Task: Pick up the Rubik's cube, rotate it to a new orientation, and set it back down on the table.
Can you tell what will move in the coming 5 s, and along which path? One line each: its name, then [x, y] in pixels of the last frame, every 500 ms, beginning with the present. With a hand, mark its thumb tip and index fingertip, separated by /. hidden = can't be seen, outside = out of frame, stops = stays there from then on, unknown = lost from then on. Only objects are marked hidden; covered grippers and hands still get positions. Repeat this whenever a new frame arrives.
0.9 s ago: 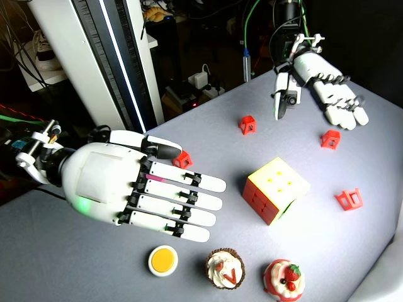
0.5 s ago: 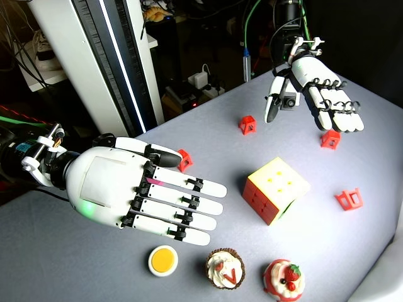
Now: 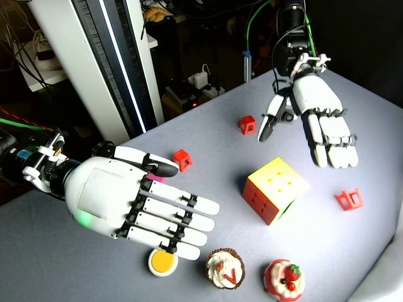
Rubik's cube: [275, 191] [275, 191] [275, 191] [275, 191] [275, 188] [276, 183] [275, 174] [273, 160] [273, 150] [275, 147] [277, 146]
left robot hand: [178, 169]/[219, 209] [178, 171]/[217, 213] [178, 172]/[218, 213] [179, 173]/[218, 213] [179, 174]/[217, 214] [179, 171]/[219, 209] [184, 164]/[227, 197] [203, 157]/[253, 185] [220, 159]/[274, 180] [227, 157]/[281, 174] [230, 154]/[282, 168]
right robot hand: [260, 141]/[322, 166] [261, 157]/[326, 193] [260, 162]/[317, 202] [259, 168]/[308, 210] [258, 168]/[302, 209] [258, 163]/[299, 202] [257, 153]/[301, 189] [252, 137]/[293, 170] [248, 128]/[286, 155] [248, 125]/[284, 150] [248, 124]/[283, 148]

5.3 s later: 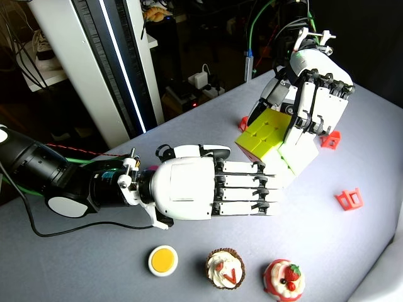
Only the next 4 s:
Rubik's cube: [277, 146] [284, 145] [291, 143] [295, 145] [292, 148] [286, 156] [279, 167] [288, 169] [291, 162]
left robot hand: [230, 152]/[281, 167] [225, 142]/[273, 157] [220, 133]/[265, 147] [213, 128]/[259, 134] [211, 124]/[255, 133] [204, 118]/[256, 130] [201, 115]/[253, 130] stops
right robot hand: [248, 124]/[283, 147] [252, 126]/[287, 149] [257, 127]/[290, 152] [259, 129]/[295, 148] [259, 130]/[294, 151] [258, 134]/[293, 164] [257, 143]/[296, 179] [269, 150]/[318, 179] [272, 137]/[338, 160]

